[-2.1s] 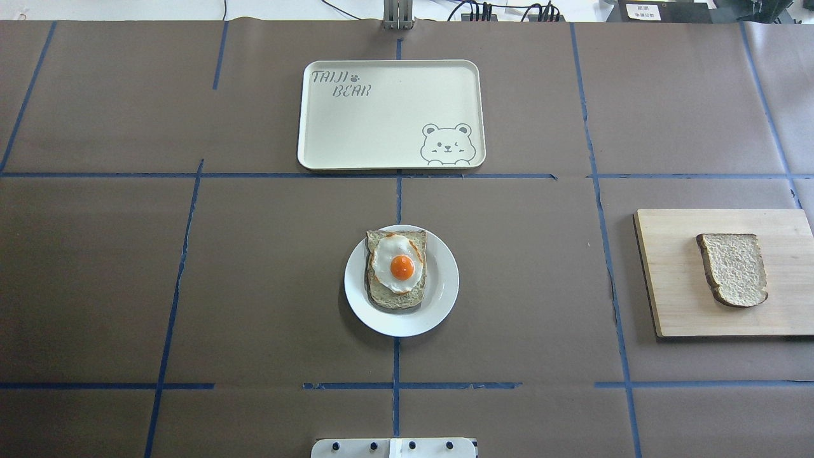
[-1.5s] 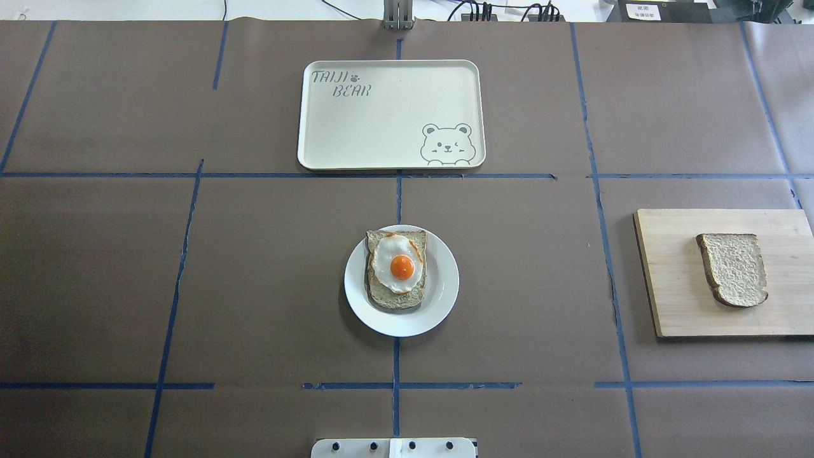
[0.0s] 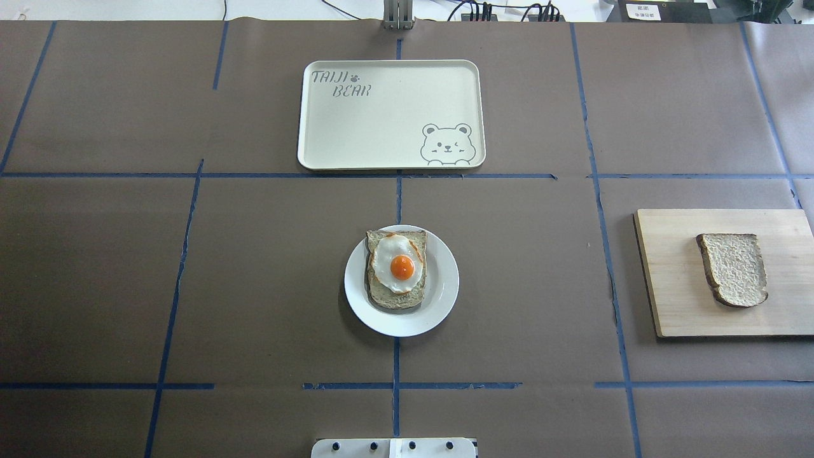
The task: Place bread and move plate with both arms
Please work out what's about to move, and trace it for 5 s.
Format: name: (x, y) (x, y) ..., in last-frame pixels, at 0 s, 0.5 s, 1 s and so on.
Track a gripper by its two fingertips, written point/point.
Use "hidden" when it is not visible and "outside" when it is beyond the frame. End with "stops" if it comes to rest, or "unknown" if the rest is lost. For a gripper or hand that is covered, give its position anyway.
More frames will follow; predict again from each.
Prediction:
plain bread slice: (734, 268) (734, 268) (734, 268) (734, 268) (734, 268) (739, 268) (742, 268) (735, 265) (720, 257) (650, 206) (544, 196)
robot's left gripper: outside outside outside outside outside/(9, 167) outside/(12, 167) outside/(14, 166) outside/(16, 165) outside/(16, 164) outside/(20, 166) outside/(30, 172)
robot's right gripper: outside (772, 193)/outside (736, 223)/(778, 228) (744, 245)/(784, 249) (745, 262)/(779, 265) (749, 268)/(777, 270) (757, 270)/(767, 270) (758, 267)/(761, 267) (748, 258)/(751, 258) (704, 220)/(707, 220) (539, 197)/(542, 199)

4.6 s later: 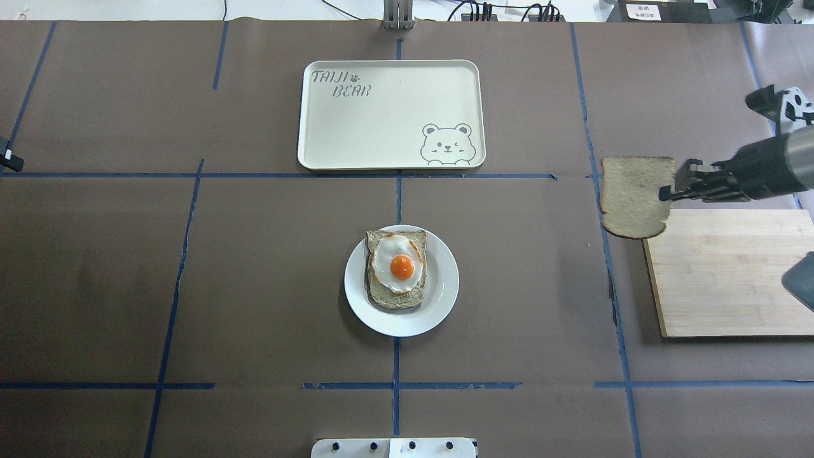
plain bread slice: (636, 196) (528, 196) (470, 229) (418, 265) (398, 276) stops
robot's left gripper: outside/(20, 167) outside/(32, 172) outside/(36, 174) outside/(38, 175) outside/(38, 175) (38, 176)/(79, 171) (137, 186)/(175, 174) (232, 213)/(267, 192) (290, 253)/(316, 226) (335, 283)/(353, 267) (344, 287)/(359, 274)
robot's right gripper: (685, 209)/(688, 209) (516, 203)/(519, 205) (424, 254)/(427, 255) (416, 275)/(419, 276) (420, 277)/(425, 278) (419, 240)/(450, 249) (475, 183)/(521, 197) (549, 177)/(602, 176) (622, 171)/(676, 163) (648, 167)/(702, 160) (649, 167)/(703, 160)

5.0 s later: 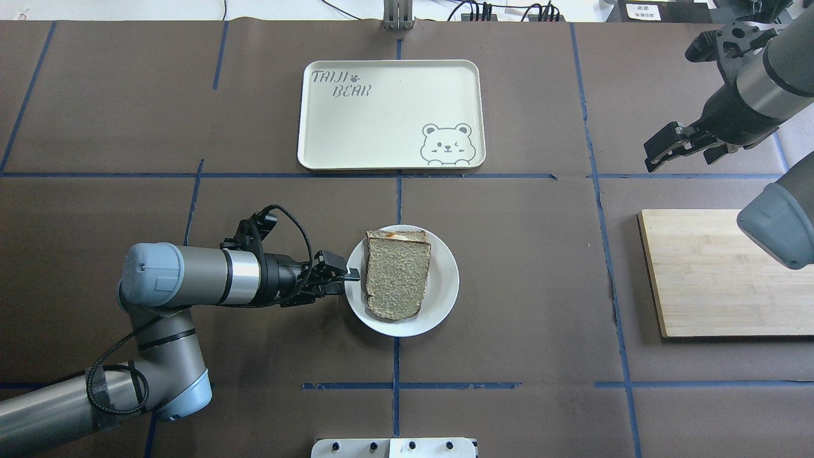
plain bread slice: (398, 277) (398, 278) (400, 278) (407, 274) (414, 267) (410, 232) (406, 179) (403, 128) (400, 101) (392, 93) (386, 94)
round white plate: (402, 281) (402, 281) (402, 281) (407, 278) (410, 271) (406, 239) (403, 189) (402, 140) (397, 111) (389, 102) (383, 104)
bread slice with fried egg: (396, 270) (396, 270) (396, 270) (400, 267) (404, 261) (398, 229) (391, 180) (386, 132) (383, 106) (376, 99) (374, 99)
robot's left gripper: (343, 287)/(359, 274) (351, 293)/(366, 280) (357, 293)/(370, 282) (364, 290)/(372, 283) (372, 283)/(373, 282) (368, 255)/(370, 254) (370, 205)/(371, 203) (371, 160)/(372, 158) (378, 129)/(378, 128) (371, 124)/(372, 122) (336, 124)/(346, 100)
robot's right gripper: (649, 167)/(703, 160) (649, 168)/(703, 161) (650, 168)/(704, 160) (650, 167)/(704, 160) (653, 166)/(707, 159) (679, 164)/(734, 157) (741, 157)/(795, 156) (774, 146)/outside outside outside outside

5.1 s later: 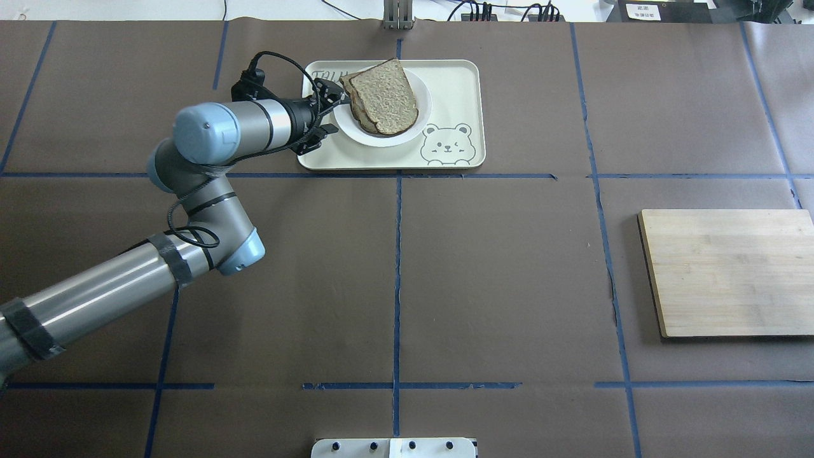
robot's left gripper: (317, 125)/(334, 93) (242, 135)/(281, 105) (125, 132)/(178, 119) outside/(41, 109) outside outside outside outside outside outside outside

